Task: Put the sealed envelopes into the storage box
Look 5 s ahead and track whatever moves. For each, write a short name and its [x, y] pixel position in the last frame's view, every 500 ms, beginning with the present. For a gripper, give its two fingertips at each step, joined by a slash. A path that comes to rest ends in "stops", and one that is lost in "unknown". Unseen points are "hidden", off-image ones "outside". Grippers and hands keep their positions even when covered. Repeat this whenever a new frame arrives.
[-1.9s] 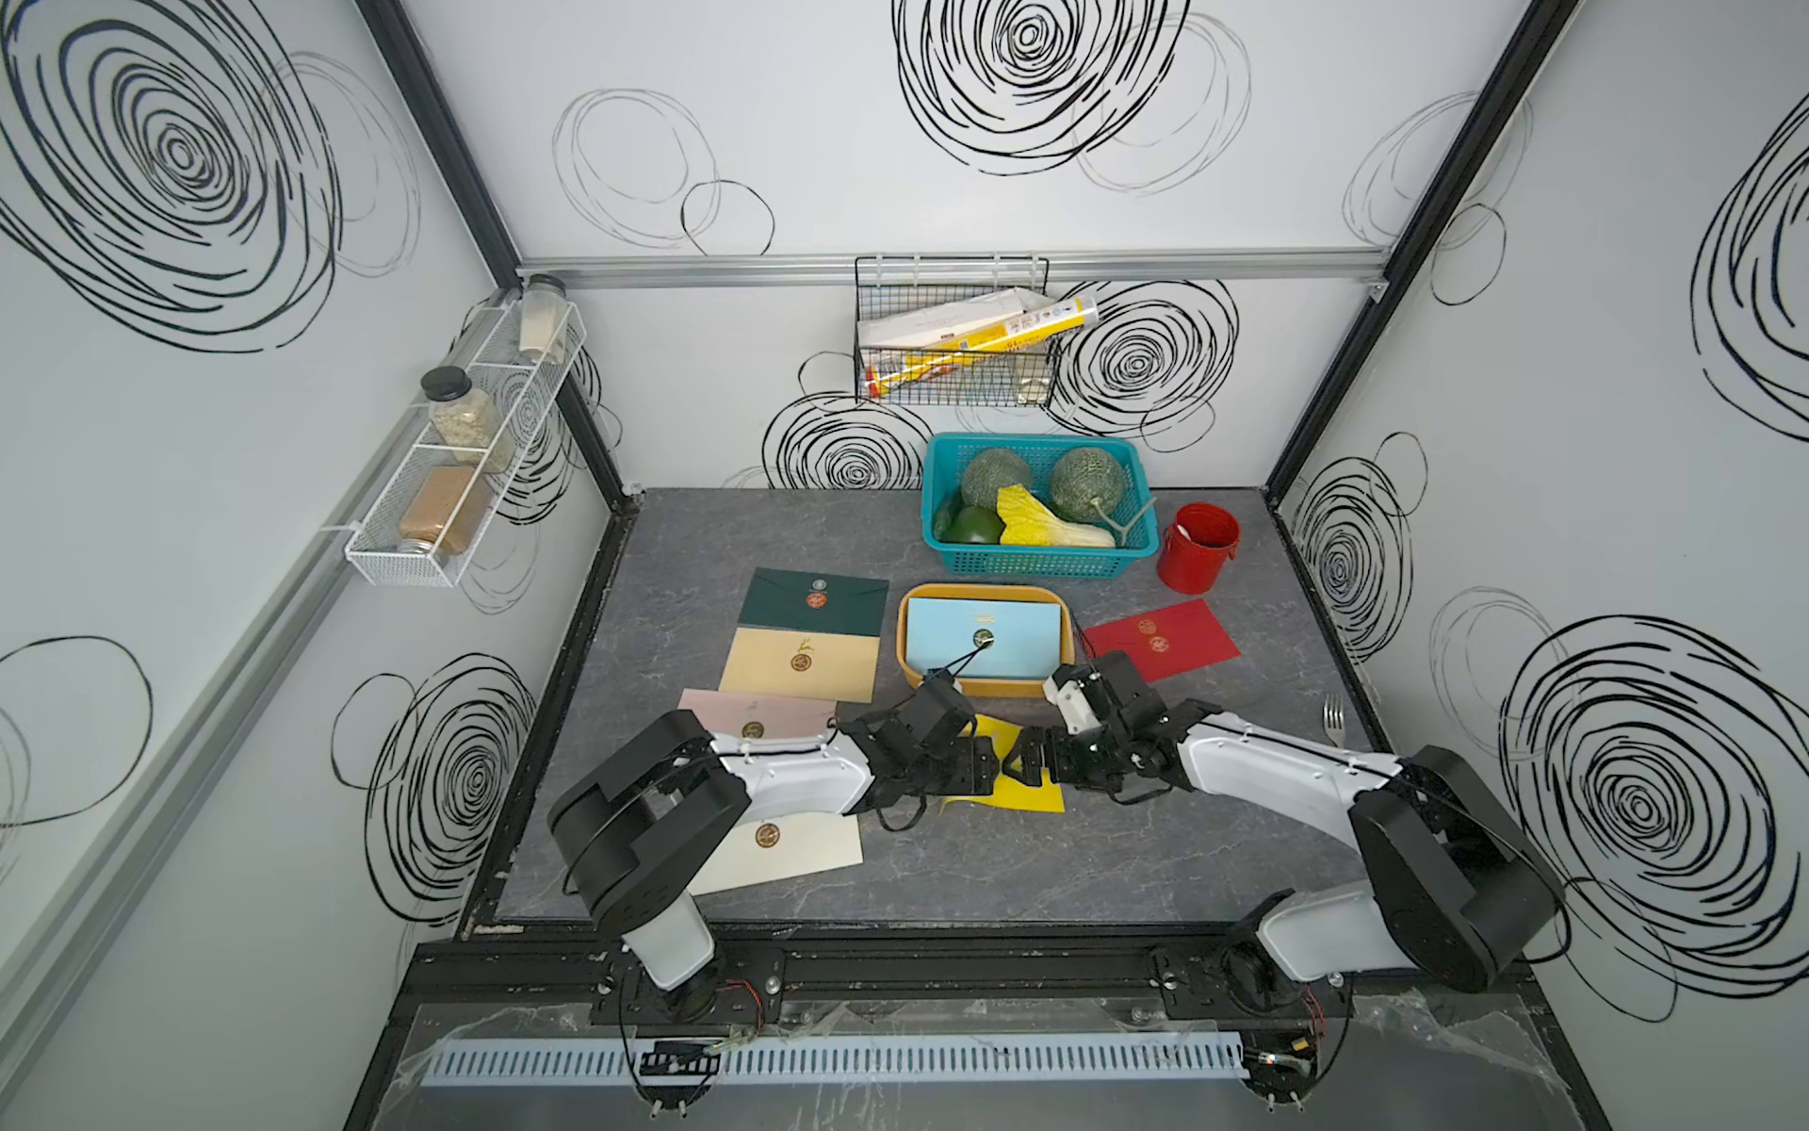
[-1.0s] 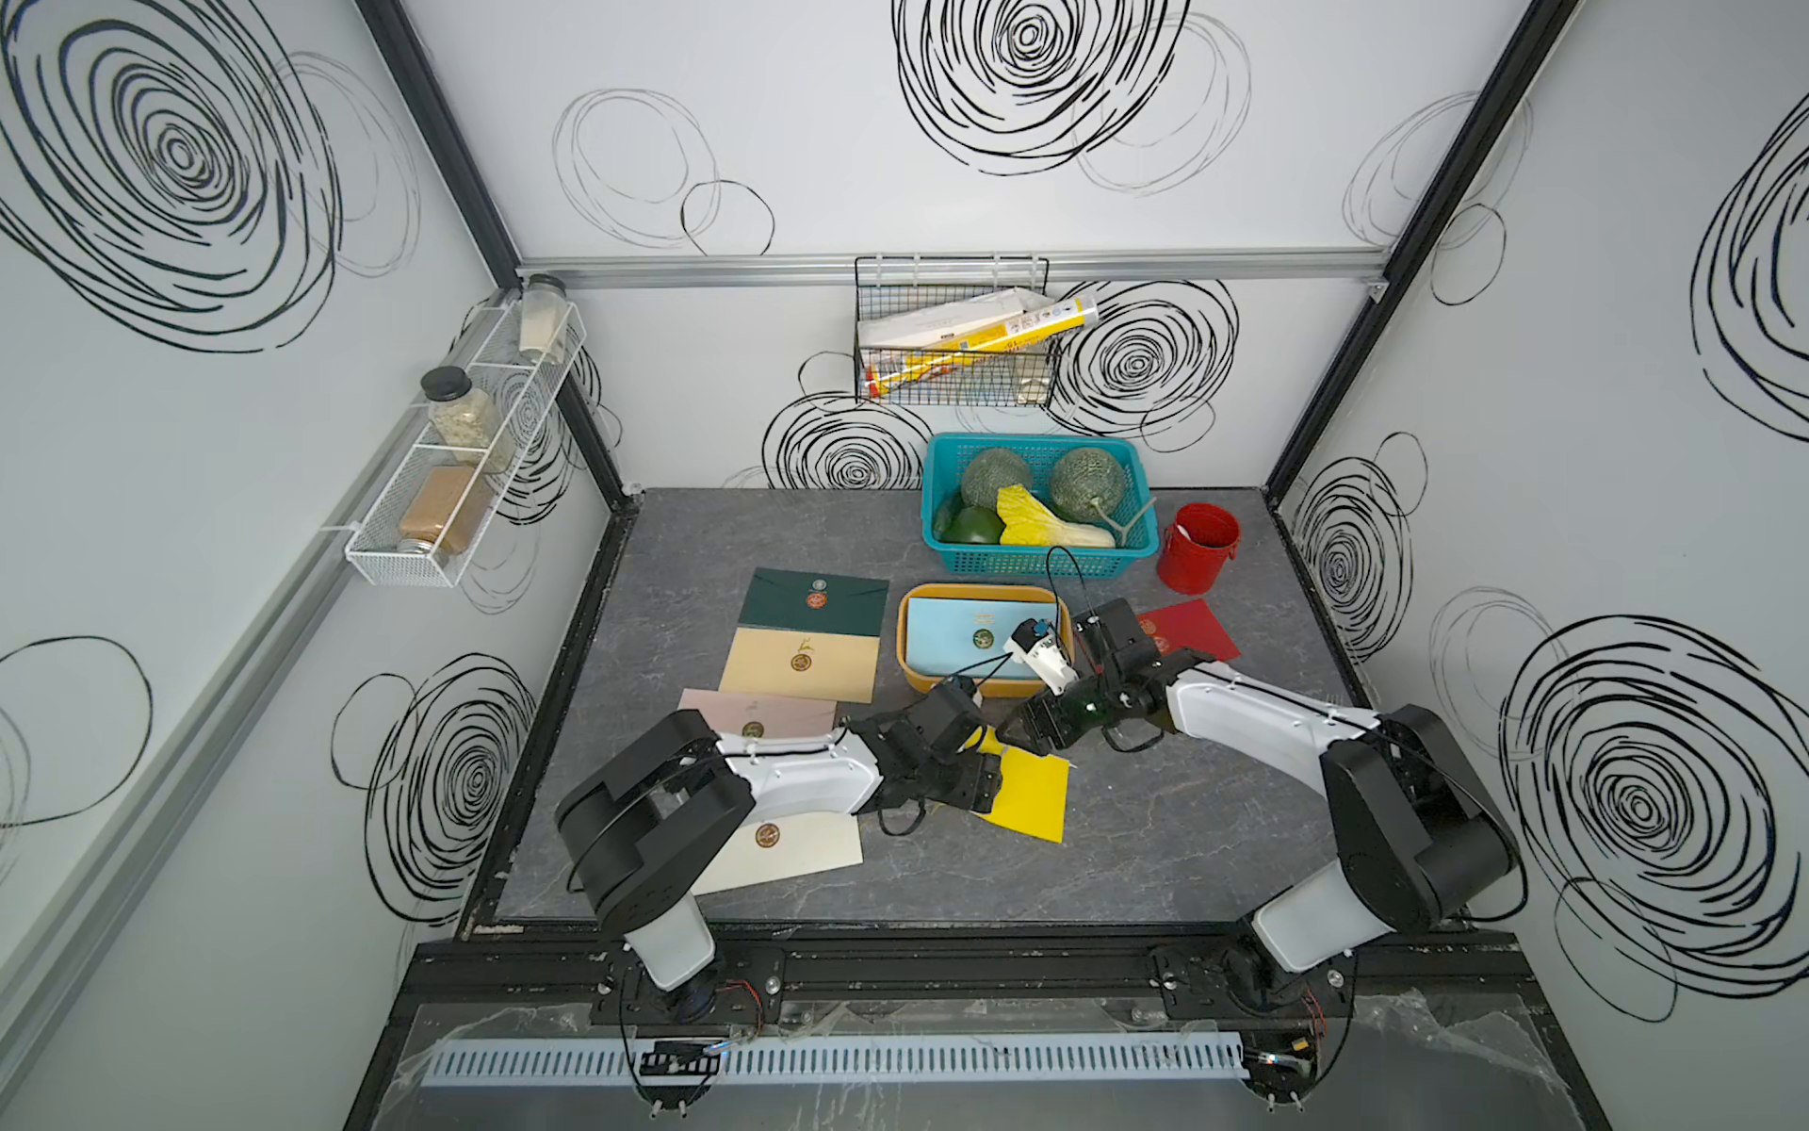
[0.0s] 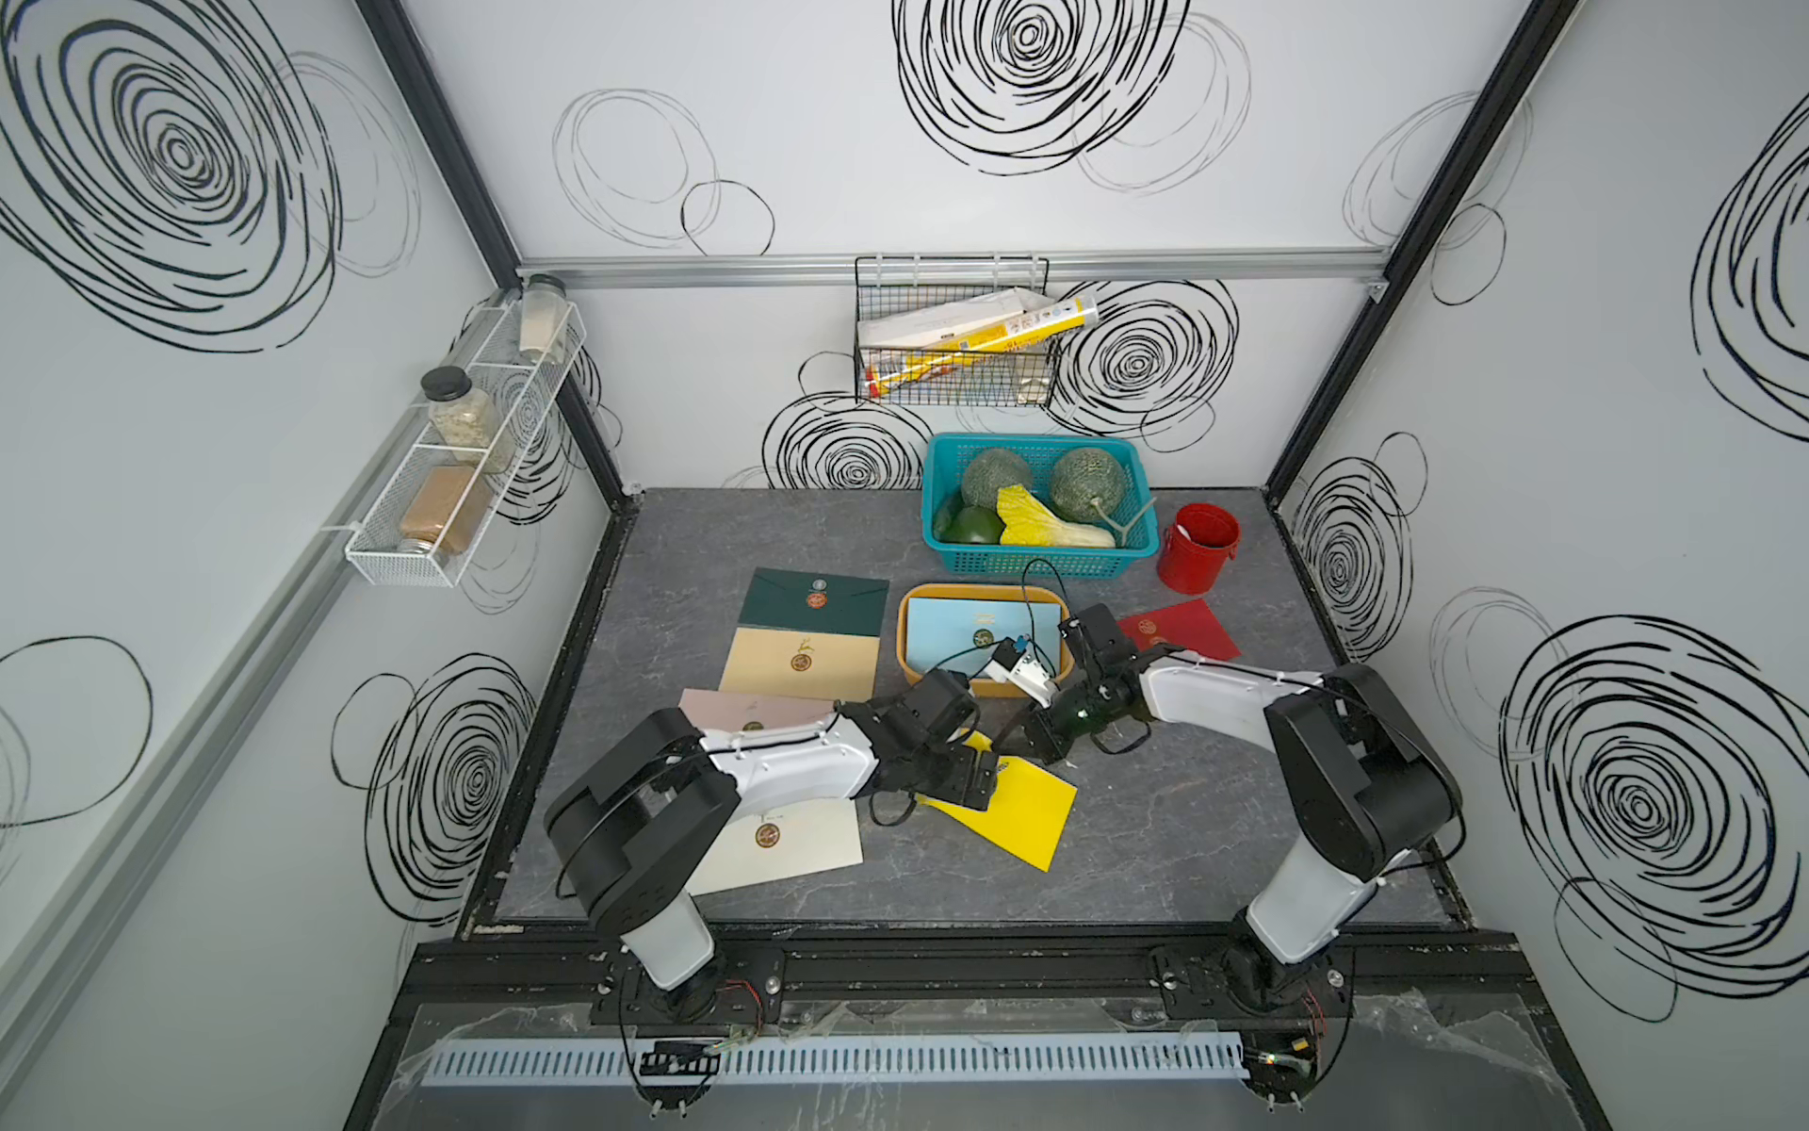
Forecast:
yellow envelope: [1001, 800] [990, 737] [1032, 665] [1071, 608] [1046, 609] [1008, 662] [989, 643] [984, 666] [981, 651] [992, 627] [995, 622]
orange storage box: [984, 639] [984, 639] [996, 639] [1009, 639] [998, 667] [982, 683] [980, 687] [979, 687] [980, 658] [992, 632] [995, 628]
light blue envelope: [984, 636] [984, 636] [994, 636] [1006, 636] [998, 658] [982, 677] [978, 681] [978, 681] hidden hidden hidden
robot's left gripper: [928, 766]/[993, 783] [847, 625]/[892, 615] [875, 638]/[910, 634] [917, 651]/[944, 650] [904, 664]/[911, 665] [888, 668]/[895, 669] [890, 665]/[898, 666] [886, 672]/[894, 672] [890, 662]/[896, 661] [893, 640]/[933, 630] [850, 618]/[900, 611]
robot's right gripper: [994, 748]/[994, 747] [999, 706]/[1000, 705] [1038, 620]/[1039, 619] [1076, 586]/[1078, 585] [1047, 582]/[1048, 580] [1001, 635]/[1002, 634] [983, 607]/[984, 606] [989, 637]/[990, 636] [1034, 549]/[1091, 519] [1131, 643]/[1197, 652] [1117, 657]/[1178, 662]

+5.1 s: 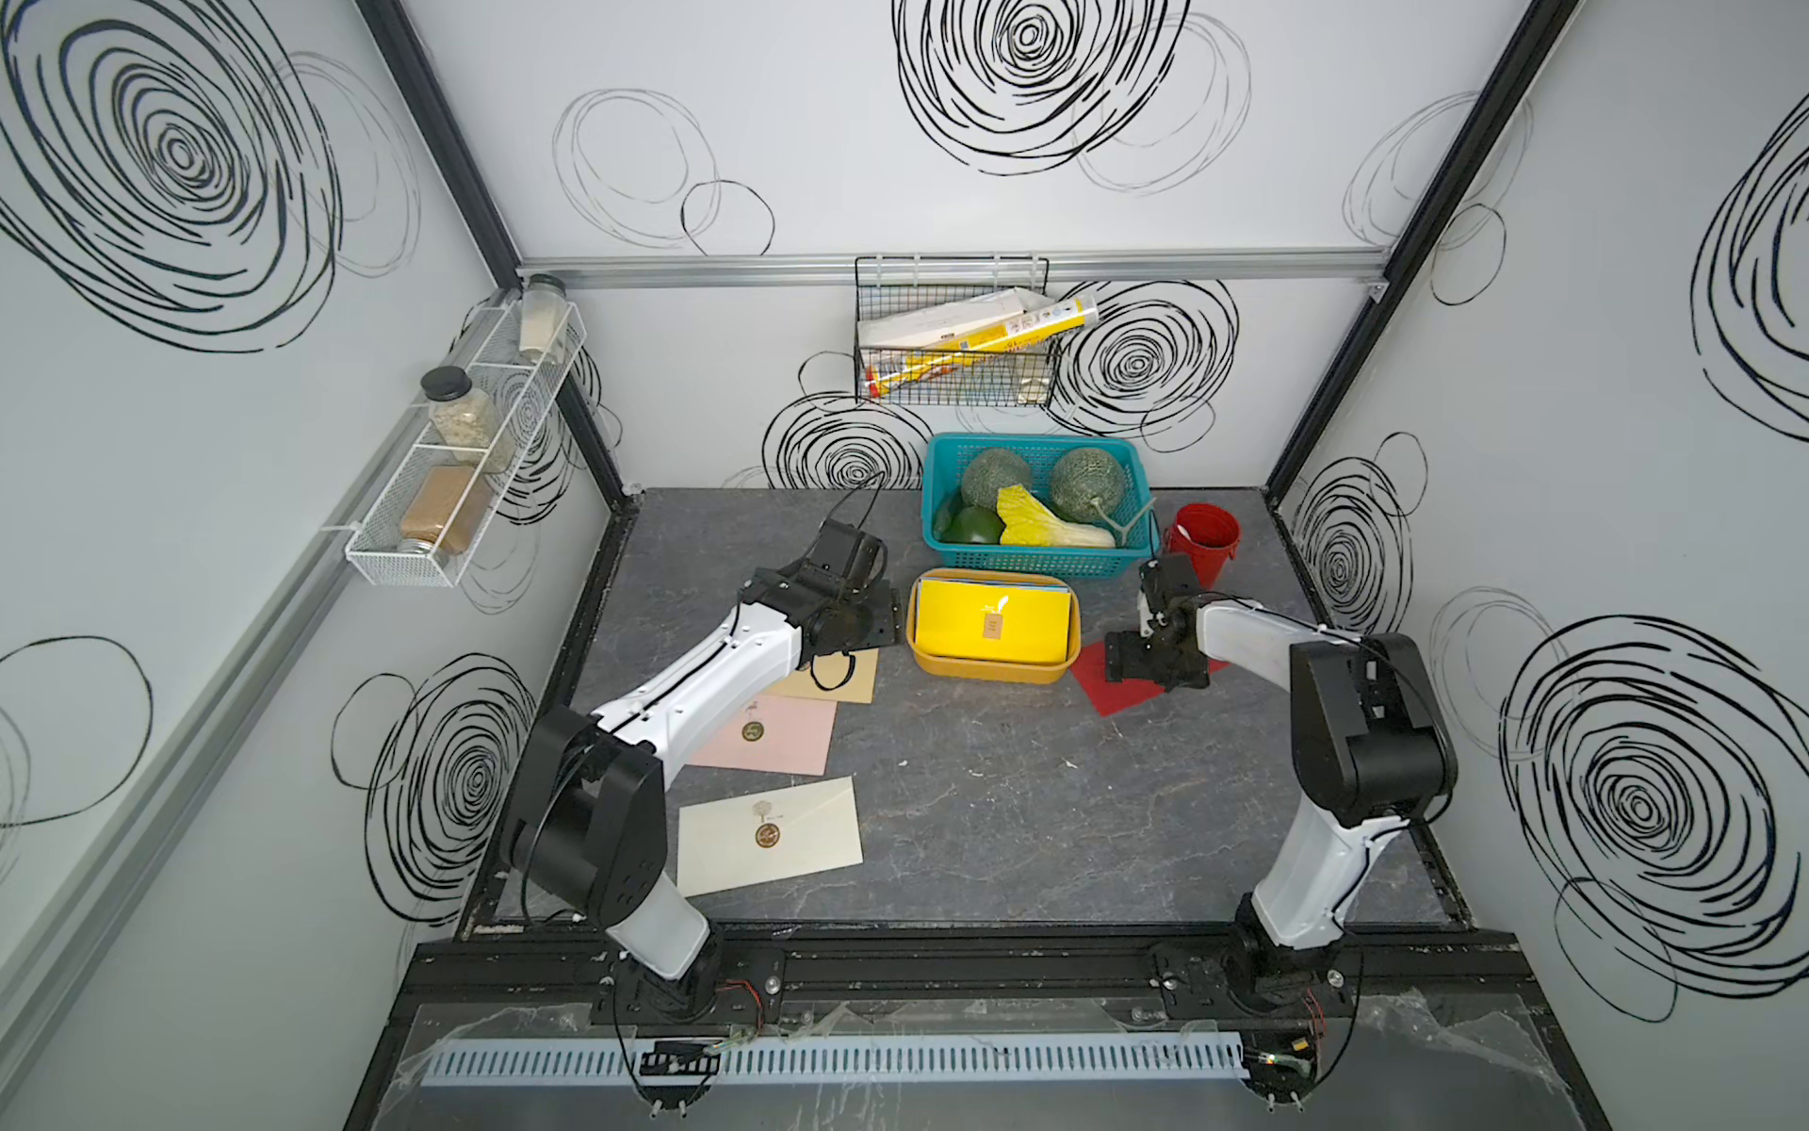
red envelope: [1148, 664] [1072, 741] [1023, 775] [1020, 769] [1018, 760] [1021, 761] [1023, 781] [1021, 789] [1011, 761] [980, 694] [944, 619]
robot's left gripper: [848, 627]/[898, 620] [868, 684]/[918, 673] [901, 729]/[953, 726] [943, 754]/[991, 761] [952, 764]/[997, 772] [930, 742]/[972, 749] [994, 724]/[1019, 746] [1012, 745]/[1027, 763] [1008, 744]/[1009, 745] [963, 665]/[966, 667] [935, 611]/[938, 613]
robot's right gripper: [1111, 673]/[1171, 677] [1029, 770]/[1089, 777] [1028, 730]/[1090, 758] [1044, 770]/[1107, 796] [1012, 758]/[1075, 777] [1010, 763]/[1062, 771] [1015, 782]/[1065, 774] [1015, 791]/[1062, 776] [1024, 773]/[1085, 755] [1067, 627]/[1108, 632] [1073, 632]/[1075, 632]

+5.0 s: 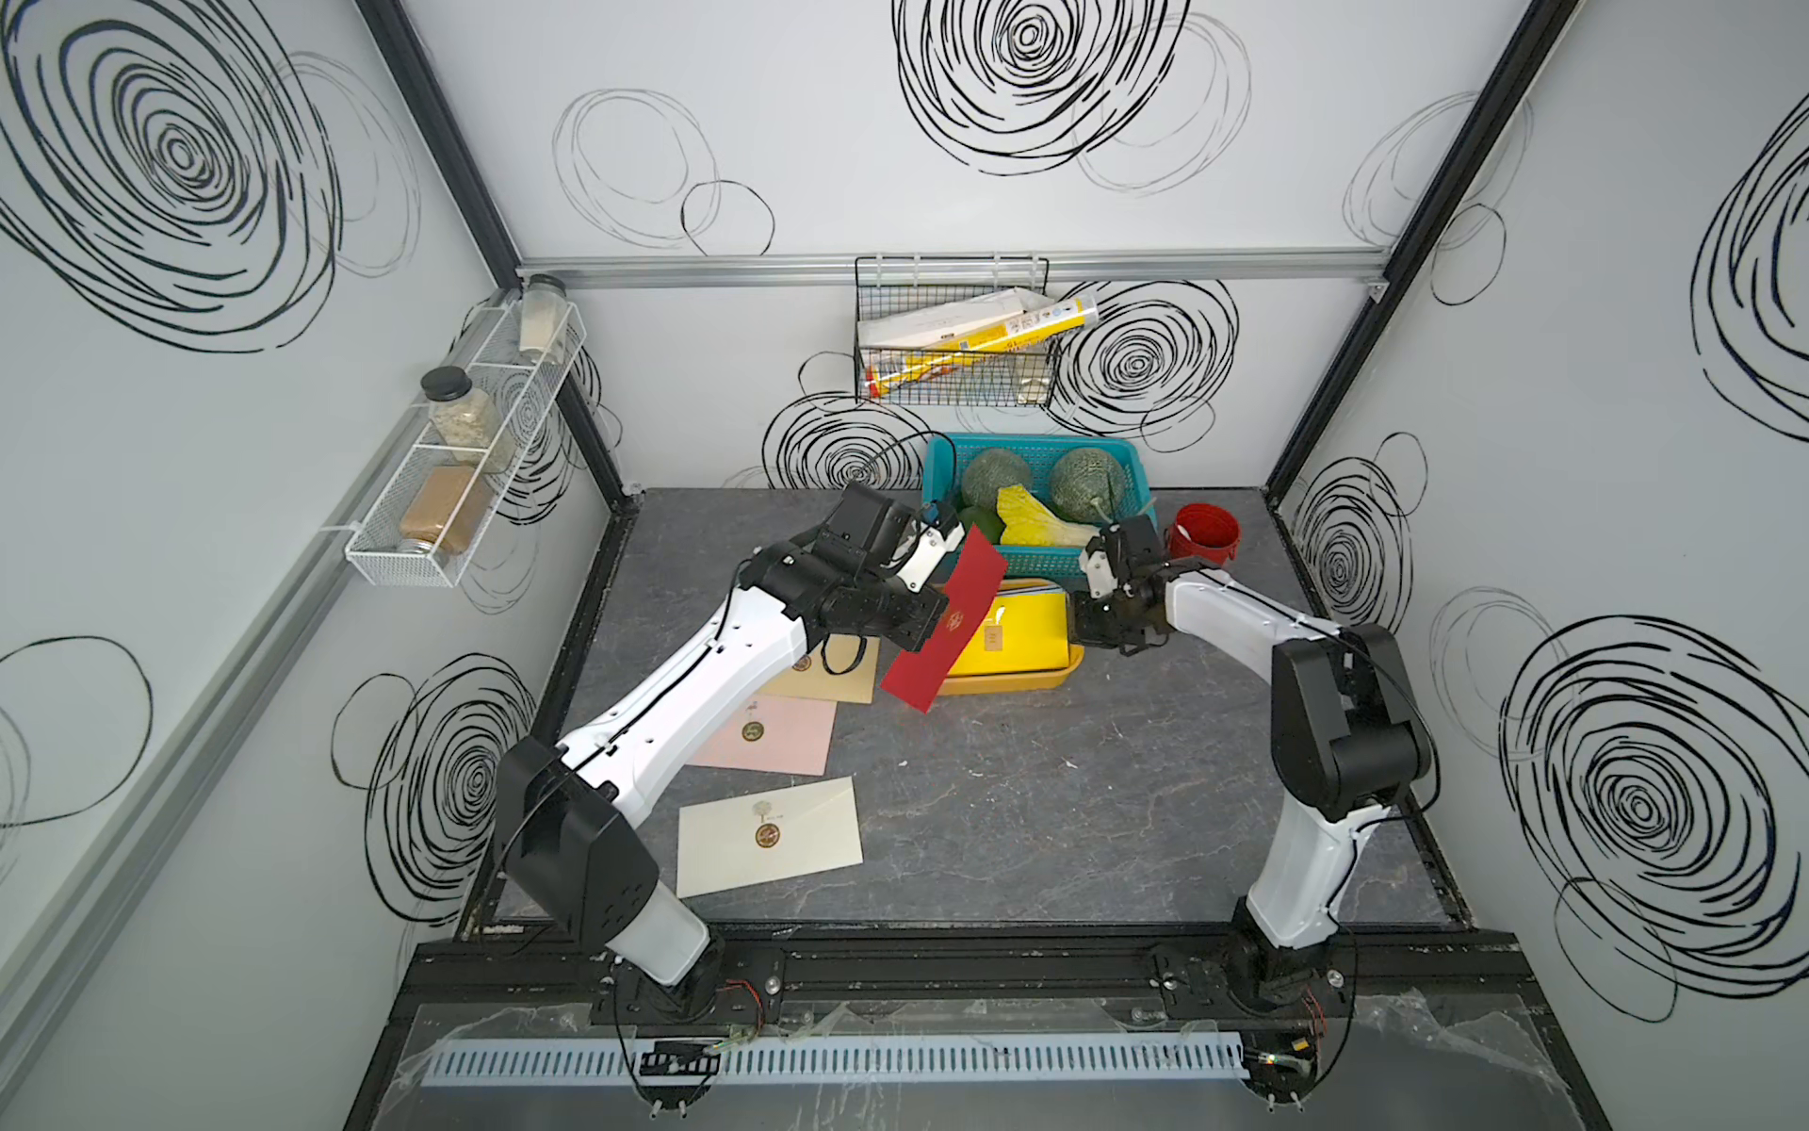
red envelope: [944, 619] [973, 633] [1003, 673] [1001, 670] [1001, 670] [1001, 668] [1006, 652] [1008, 635] stops
cream white envelope: [769, 837] [769, 837] [769, 837] [769, 837] [769, 837] [769, 837] [769, 837] [769, 837] [769, 837] [775, 836] [824, 828]
robot's left gripper: [935, 611]/[938, 613] [976, 612]/[979, 615] [996, 638]/[999, 646] [856, 550]/[899, 569] [738, 670]/[805, 659] [740, 651]/[807, 637] [741, 647]/[809, 634] [741, 647]/[808, 633] [754, 728]/[825, 715] [749, 852]/[825, 829] [821, 847]/[895, 836]
robot's right gripper: [1073, 632]/[1075, 632] [1078, 659]/[1092, 658] [1152, 539]/[1185, 546] [1070, 602]/[1122, 608] [980, 640]/[1045, 628] [1081, 641]/[1112, 640] [1084, 665]/[1088, 665] [1087, 635]/[1092, 636] [1096, 573]/[1165, 577] [1103, 558]/[1172, 560] [1109, 572]/[1177, 574]

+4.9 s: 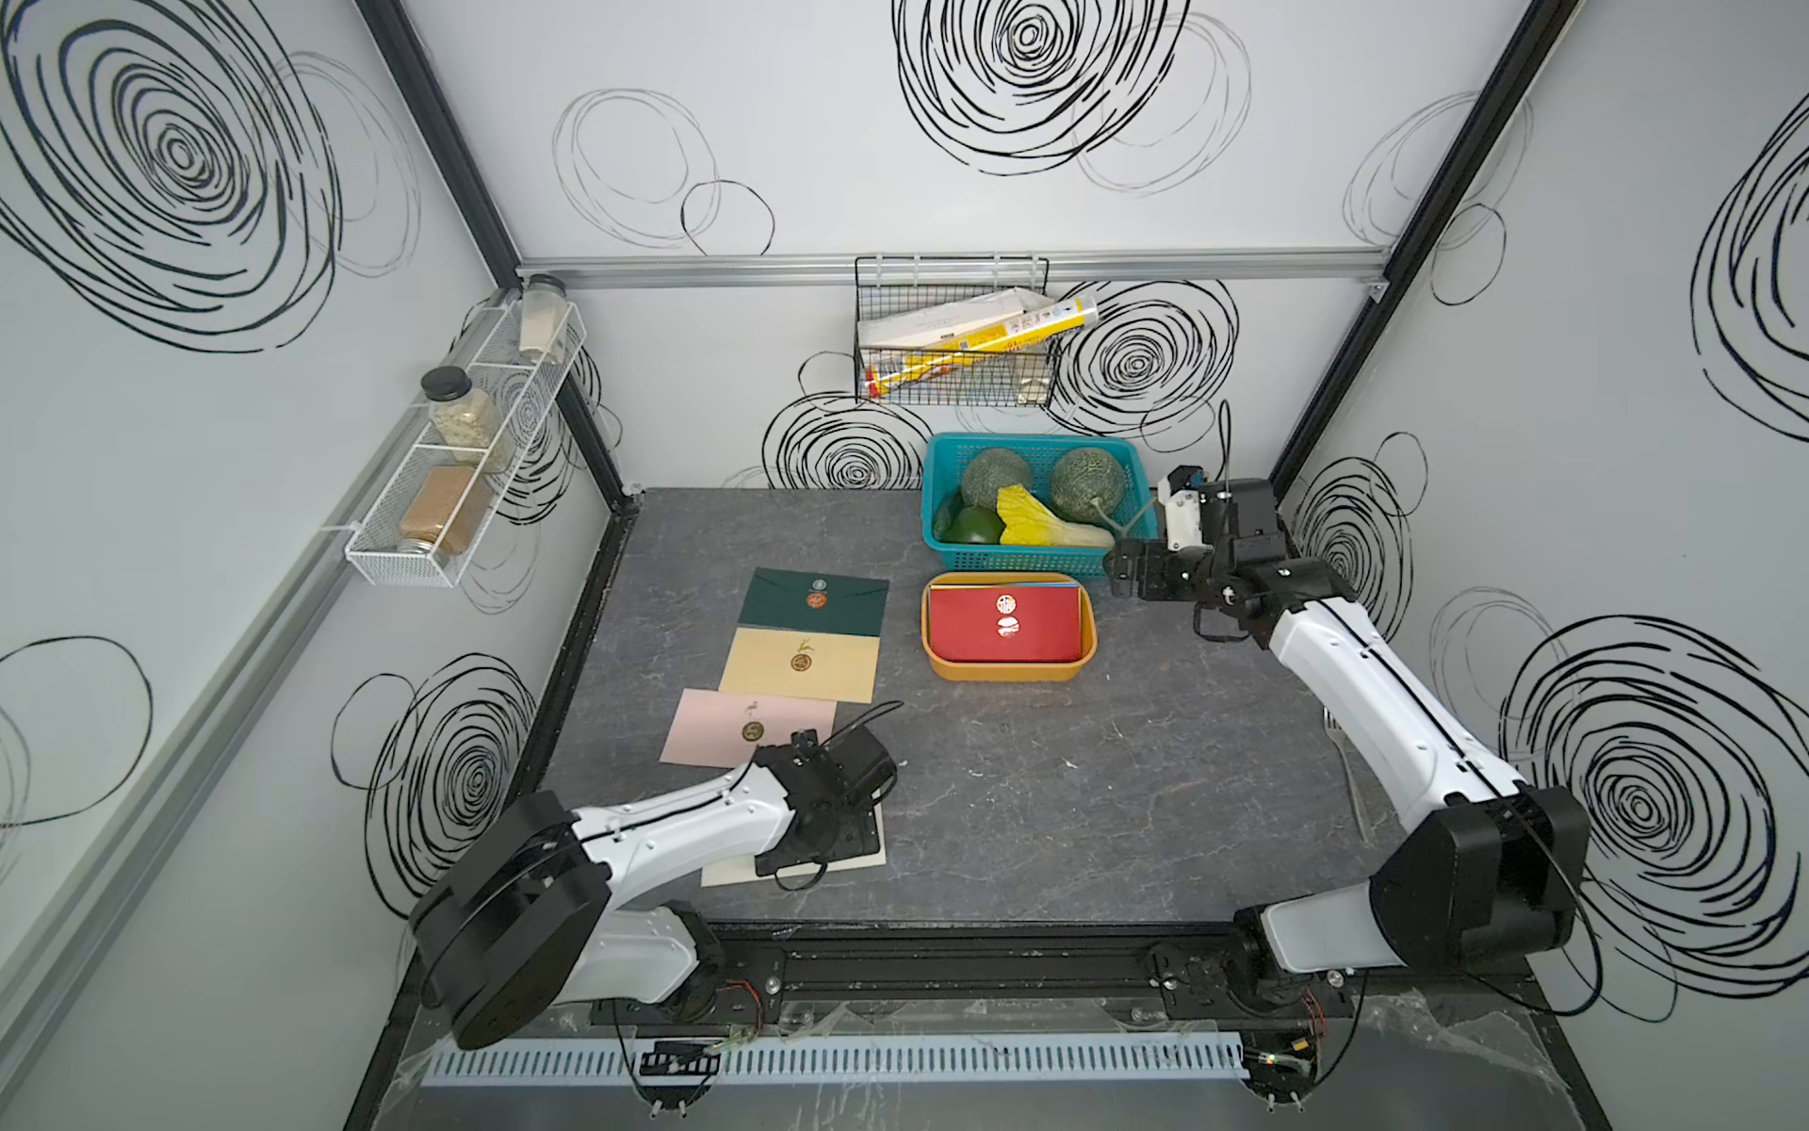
cream white envelope: [791, 834] [913, 810] [1035, 785] [1051, 783] [1062, 783] [1062, 783] [1058, 781] [1048, 771] [1038, 763] stops
robot's left gripper: [783, 854]/[858, 839] [1006, 806]/[1079, 795] [920, 758]/[992, 745] [962, 785]/[1024, 792] [976, 787]/[1036, 792] [973, 782]/[1033, 787] [973, 778]/[1032, 782] [976, 777]/[1035, 782] [980, 772]/[1038, 779] [974, 771]/[1026, 783] [966, 762]/[1018, 779]
robot's right gripper: [1107, 561]/[1174, 563] [1139, 625]/[1210, 632] [1120, 694]/[1186, 709] [1072, 777]/[1132, 793] [1061, 775]/[1122, 789] [1094, 746]/[1161, 760] [1071, 773]/[1138, 784] [1048, 762]/[1110, 777] [1035, 761]/[1092, 777] [1051, 698]/[1104, 701] [1019, 718]/[1047, 704]

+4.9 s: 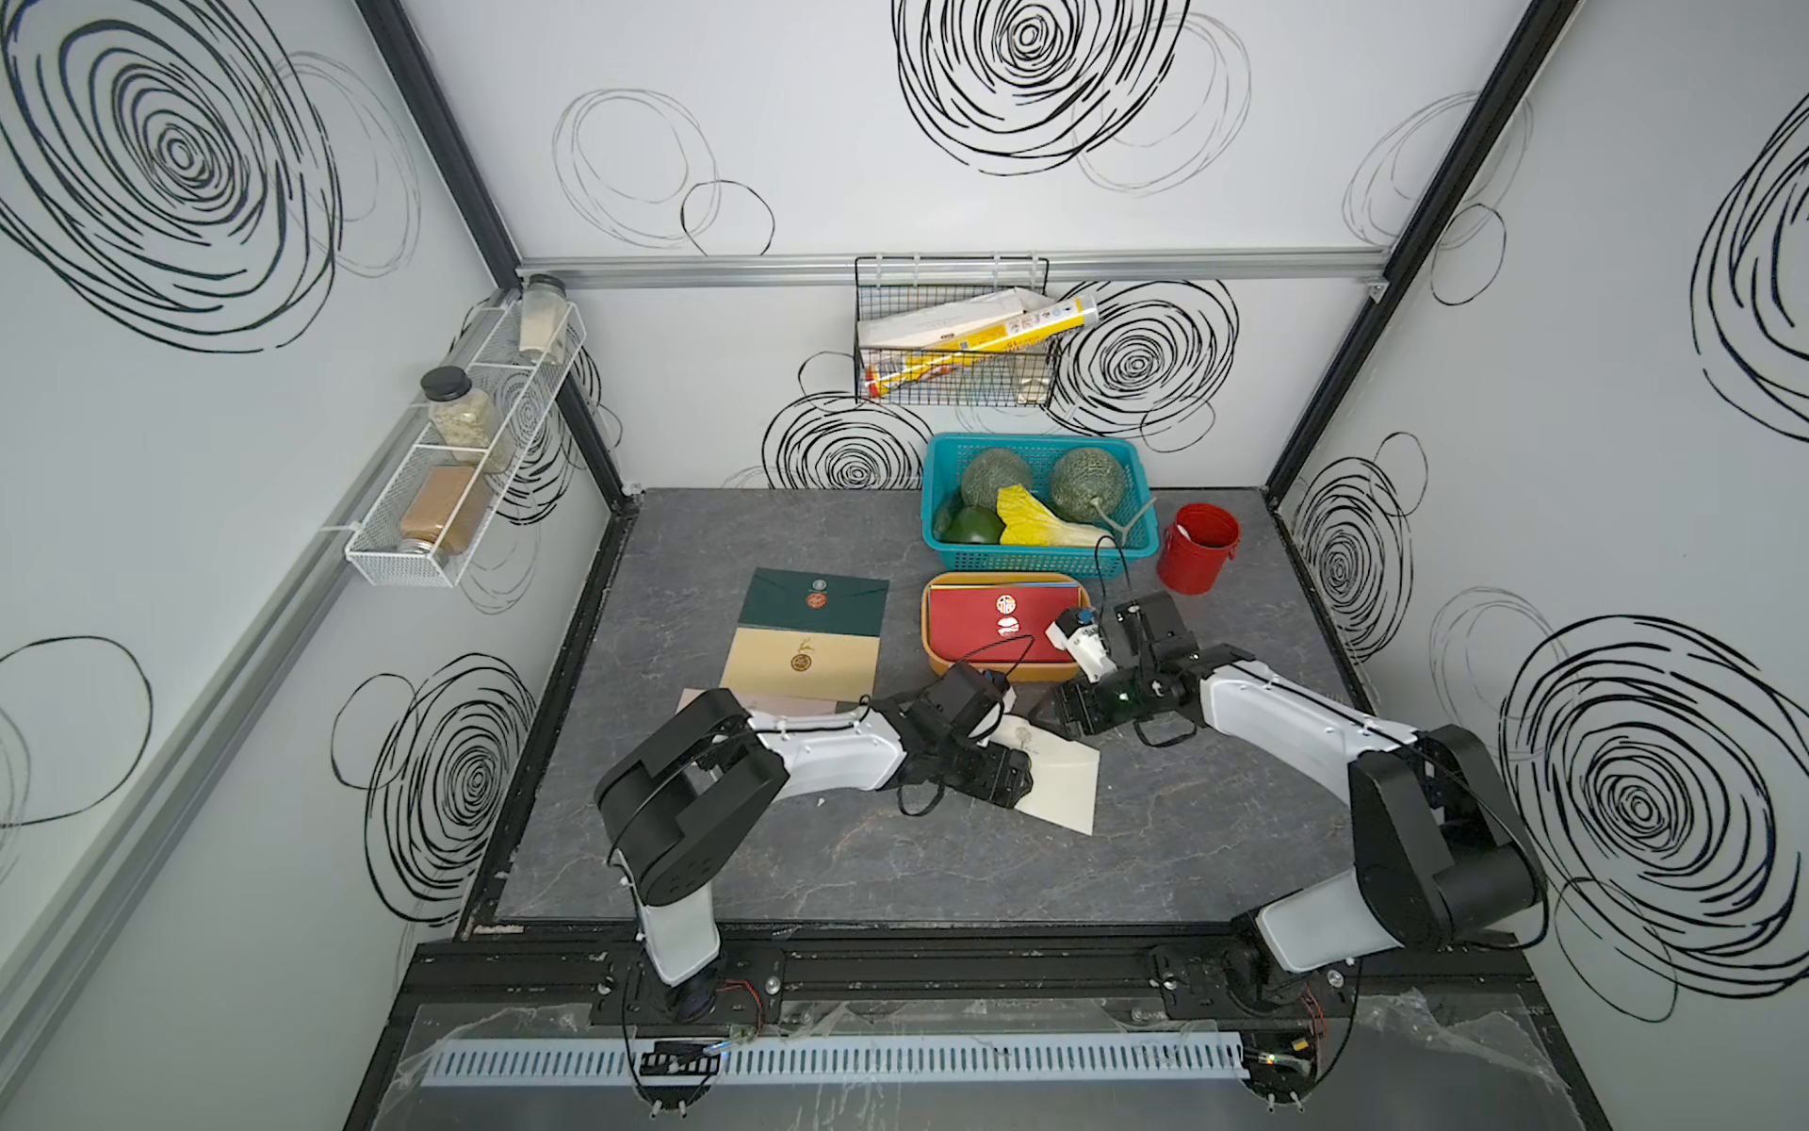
red envelope: [1006, 625] [1006, 625] [1006, 625] [1006, 625] [1006, 625] [1006, 625] [1005, 641] [986, 689] stops
cream white envelope: [1029, 769] [1024, 760] [1021, 762] [1014, 768] [989, 746] [1027, 684] [1065, 624] [1022, 641] [1015, 624] [1007, 643] [995, 653]
orange storage box: [1009, 628] [1009, 628] [1009, 628] [1009, 628] [1009, 628] [1009, 628] [1006, 644] [988, 689] stops
robot's left gripper: [973, 769]/[1024, 786] [961, 755]/[1013, 771] [961, 754]/[1011, 772] [956, 752]/[1008, 769] [838, 678]/[900, 670] [888, 643]/[933, 636] [924, 641]/[934, 640] [894, 680]/[901, 680] stops
robot's right gripper: [1028, 720]/[1059, 708] [1008, 728]/[1030, 709] [996, 729]/[1009, 708] [1001, 724]/[1001, 723] [991, 715]/[991, 714] [1052, 635]/[1053, 634] [1076, 557]/[1077, 556] [1009, 613]/[1010, 612] [1006, 595]/[1007, 593] [997, 613]/[998, 611] [983, 628]/[983, 627]

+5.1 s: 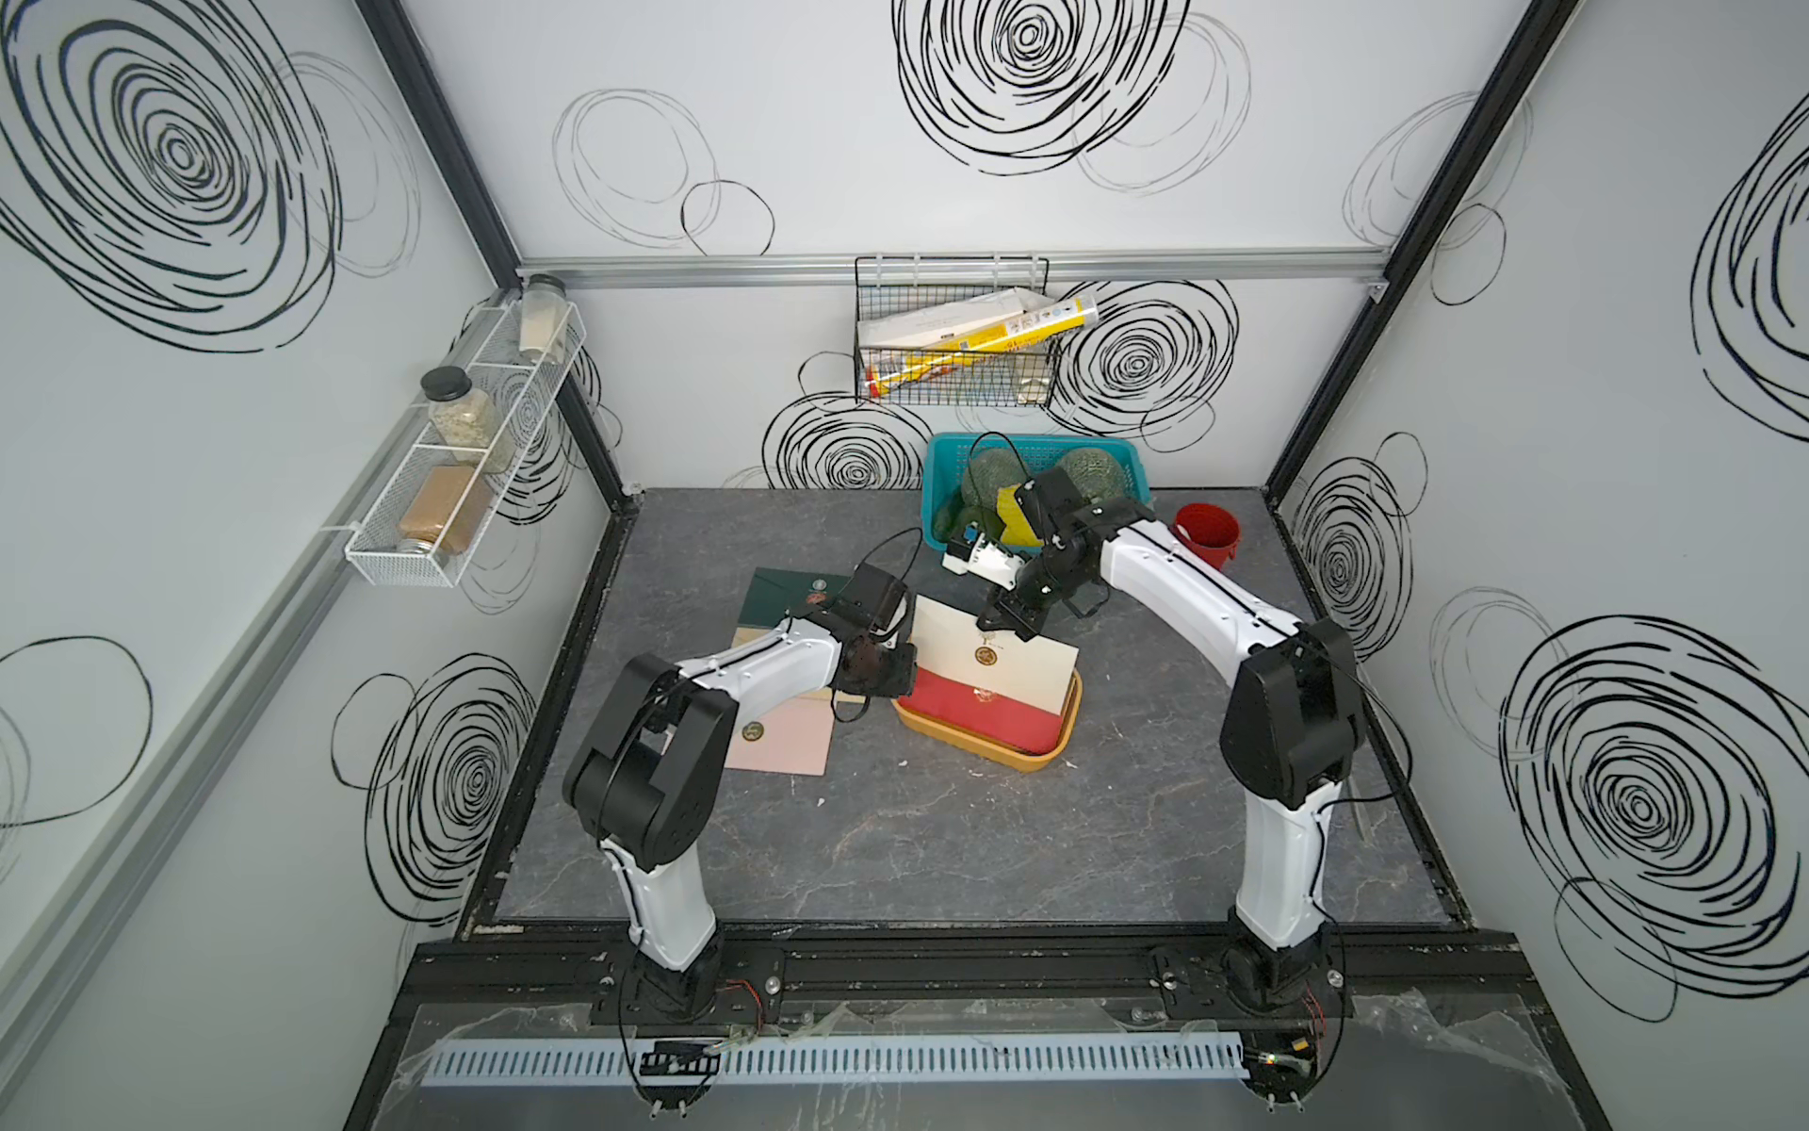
pink envelope: [752, 732] [752, 732] [752, 732] [752, 732] [761, 732] [825, 751] [970, 791] [974, 789] [993, 780] [1006, 775] [1003, 769]
orange storage box: [986, 693] [986, 693] [984, 659] [1001, 633] stops
robot's left gripper: [895, 680]/[903, 681] [895, 682]/[902, 681] [895, 666]/[903, 664] [862, 629]/[926, 615] [762, 742]/[830, 734] [855, 767]/[924, 769] [992, 773]/[1064, 766] [856, 812]/[924, 792] [909, 795]/[971, 776] [916, 786]/[978, 770] [922, 780]/[984, 767]
robot's right gripper: [980, 625]/[981, 624] [982, 666]/[990, 649] [1073, 496]/[1137, 472] [1069, 531]/[1128, 524] [1004, 622]/[1060, 608] [1022, 618]/[1081, 602] [1099, 638]/[1167, 642] [1040, 757]/[1100, 752] [1016, 785]/[1074, 779] [1028, 746]/[1091, 740] [1012, 770]/[1071, 761]

